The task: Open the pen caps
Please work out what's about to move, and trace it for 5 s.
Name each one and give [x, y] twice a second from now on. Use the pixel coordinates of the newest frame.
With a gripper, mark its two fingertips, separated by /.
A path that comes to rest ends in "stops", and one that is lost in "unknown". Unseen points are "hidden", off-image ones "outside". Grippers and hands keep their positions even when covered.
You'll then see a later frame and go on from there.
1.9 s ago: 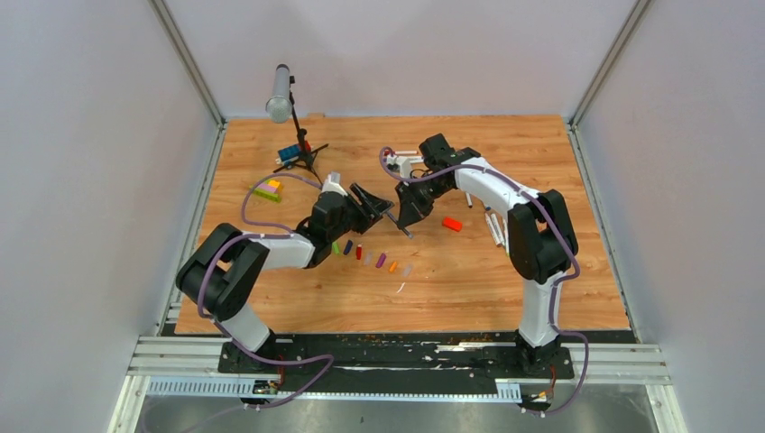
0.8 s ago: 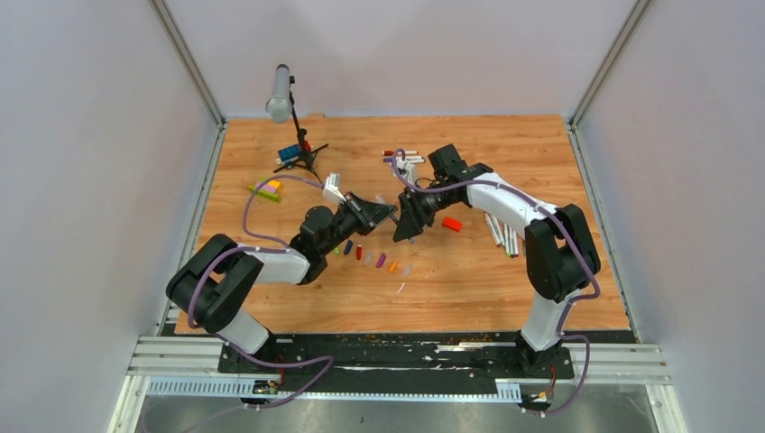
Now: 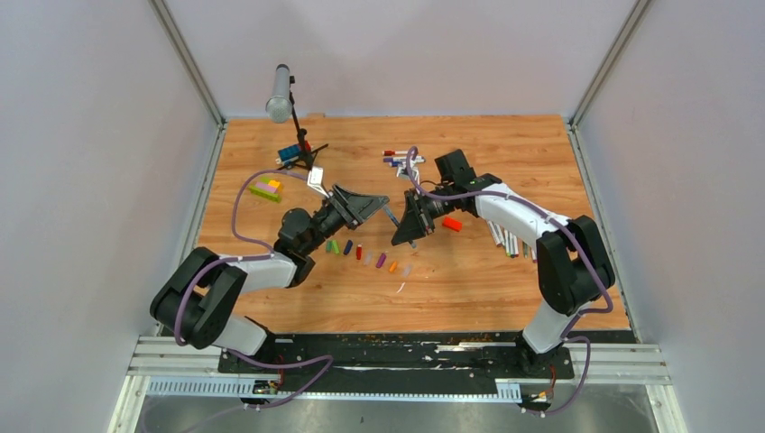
grey-blue pen: [402, 228] [400, 240] [403, 251] [431, 238] [478, 202] [497, 184] [490, 188] stops
translucent grey pen cap: [384, 205] [364, 193] [343, 184] [335, 218] [338, 241] [340, 239] [348, 236] [358, 232] [364, 229] stops
robot's left gripper: [383, 200]/[387, 197] [386, 201]/[386, 201] [322, 165]/[322, 165] [339, 221]/[339, 221] [339, 238]/[339, 238] [340, 237]/[340, 237] [347, 234]/[347, 234] [363, 229]/[363, 229] [368, 225]/[368, 225] [362, 227]/[366, 228] [358, 224]/[367, 227]
robot's right gripper: [392, 242]/[392, 241] [391, 243]/[391, 242] [399, 275]/[399, 275] [418, 258]/[418, 256] [479, 210]/[481, 209] [491, 191]/[493, 191] [490, 195]/[494, 194] [491, 197]/[496, 196] [490, 211]/[494, 210] stops

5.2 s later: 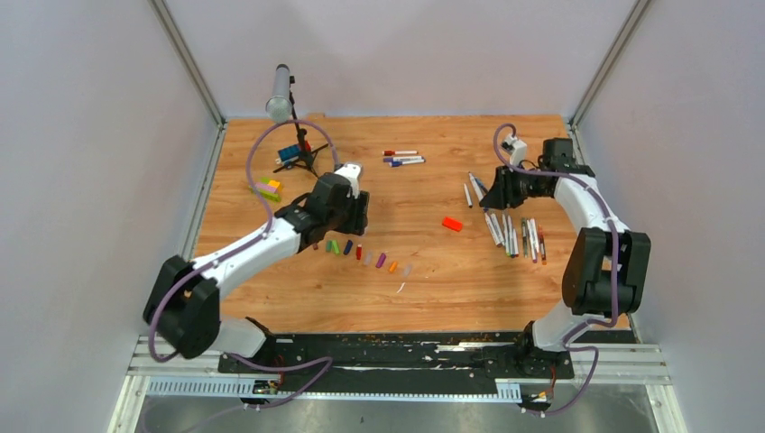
white marker with red-brown tip: [400, 153] [400, 153] [400, 153] [400, 153] [400, 157] [399, 165] [399, 166] [399, 166] [399, 166] [401, 167] [409, 168]
red-brown marker cap: [388, 153] [388, 153] [388, 153] [388, 153] [390, 154] [394, 156] [394, 157] [394, 157] [394, 157] [396, 157] [402, 160]
white marker with purple cap: [402, 158] [402, 158] [402, 158] [402, 158] [400, 164] [396, 175] stops
robot's left gripper: [347, 218]/[366, 222] [318, 234]/[345, 234] [307, 233]/[335, 231] [304, 235]/[332, 233] [304, 236]/[332, 233] stops
robot's right gripper: [479, 203]/[483, 201] [434, 167]/[439, 166] [408, 141]/[408, 141] [406, 138]/[407, 138] [405, 149]/[405, 149] [408, 167]/[408, 167] [411, 169]/[413, 170] [405, 158]/[411, 159] [401, 169]/[406, 170] [403, 172]/[407, 172] [412, 173]/[413, 172]

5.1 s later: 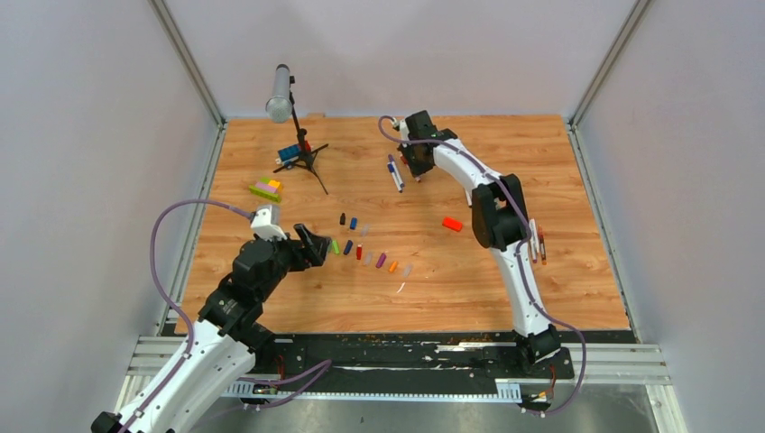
white marker with red-brown tip: [411, 169] [431, 185] [434, 188] [431, 197] hidden [360, 200] hidden hidden [343, 191] stops
red-brown marker cap: [404, 160] hidden [427, 178] [425, 186] hidden [351, 187] hidden hidden [353, 185] stops
robot's left gripper: [302, 241]/[328, 237] [308, 245]/[333, 242] [323, 245]/[345, 241] [351, 239]/[367, 233] [381, 215]/[396, 207] [363, 214]/[386, 209] [335, 205]/[364, 213] [333, 192]/[349, 201] [335, 186]/[344, 192] [336, 192]/[341, 195] [341, 194]/[341, 194]
robot's right gripper: [418, 175]/[419, 174] [437, 196]/[441, 193] [440, 193]/[440, 193] [440, 200]/[440, 200] [416, 224]/[416, 224] [412, 230]/[413, 229] [417, 230]/[419, 227] [425, 224]/[427, 221] stops

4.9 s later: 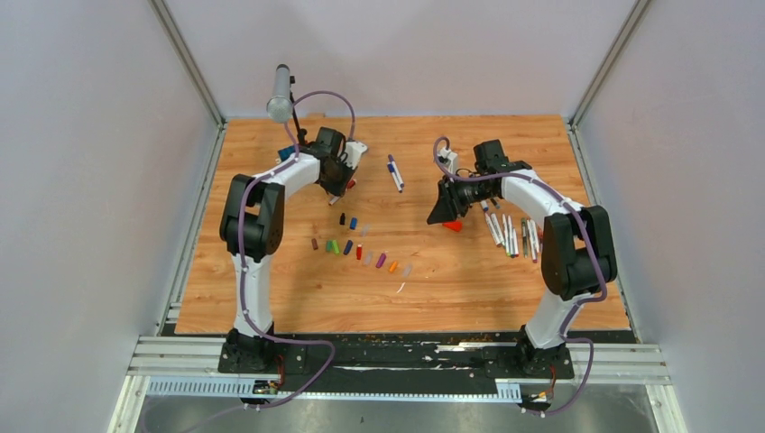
white marker with red-brown tip: [342, 193] [348, 187] [364, 190] [398, 200] [411, 201] [414, 201] [412, 205] [410, 212] [411, 218] [410, 223] [404, 240]
red-brown marker cap: [351, 184] [356, 178] [371, 178] [401, 186] [412, 188] [414, 188] [411, 192] [408, 198] [408, 202] [406, 207] [371, 188]
robot's left gripper: [341, 194]/[342, 194] [342, 192]/[342, 192] [366, 192]/[366, 192] [403, 204]/[403, 204] [412, 202]/[412, 202] [416, 205]/[416, 205] [404, 199]/[415, 198] [402, 199]/[412, 198] [412, 199]/[412, 199] [415, 204]/[415, 204] [372, 185]/[372, 185]
robot's right gripper: [428, 221]/[430, 218] [428, 220]/[430, 217] [425, 222]/[427, 217] [416, 223]/[421, 218] [406, 225]/[410, 222] [407, 223]/[407, 223] [408, 226]/[408, 225] [404, 237]/[404, 236] [404, 240]/[404, 238] [403, 230]/[403, 230] [388, 243]/[388, 243]

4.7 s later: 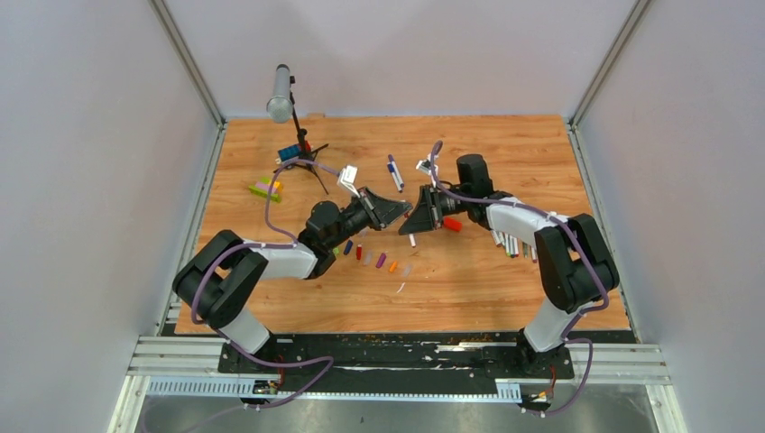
white marker with red-brown tip: [409, 226] [399, 251] [431, 228] [452, 214] [460, 210] [468, 209] [484, 196] [500, 184] [499, 189] [498, 194] [497, 196]
red-brown marker cap: [404, 208] [343, 170] [360, 211] [376, 231] stops
robot's left gripper: [408, 202]/[408, 202] [341, 162]/[341, 162] [359, 202]/[359, 202] [384, 226]/[384, 226] [382, 229]/[383, 230] [372, 228]/[379, 230] [367, 215]/[376, 218] [324, 219]/[356, 225] [311, 225]/[342, 229] [312, 230]/[343, 233] [317, 234]/[346, 237]
robot's right gripper: [399, 232]/[399, 231] [389, 253]/[389, 253] [417, 230]/[417, 229] [444, 213]/[444, 212] [451, 210]/[451, 209] [454, 209]/[455, 208] [476, 200]/[477, 199] [496, 185]/[498, 184] [496, 195]/[499, 194] [495, 194]/[500, 191] [470, 178]/[475, 176]

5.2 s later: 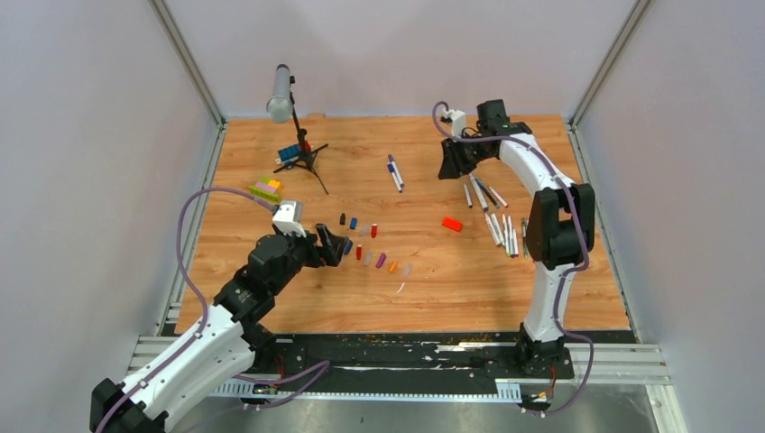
white marker with blue cap: [397, 170] [397, 170] [398, 170] [403, 173] [411, 186] [420, 209] [421, 220] [416, 220] [412, 222] stops
robot's left gripper: [318, 235]/[346, 237] [318, 237]/[346, 238] [314, 236]/[343, 236] [314, 236]/[343, 237] [326, 234]/[352, 236] [353, 239]/[372, 234] [379, 227]/[393, 213] [392, 218]/[407, 203] [396, 216]/[407, 202] [404, 209]/[404, 209] [404, 209]/[404, 209]
robot's right gripper: [440, 177]/[444, 174] [401, 170]/[405, 167] [399, 170]/[403, 169] [401, 173]/[404, 171] [414, 190]/[416, 189] [422, 213]/[424, 212] [422, 223]/[423, 222] [414, 218]/[416, 217] [411, 222]/[413, 221] [412, 223]/[412, 222] [410, 227]/[418, 219]

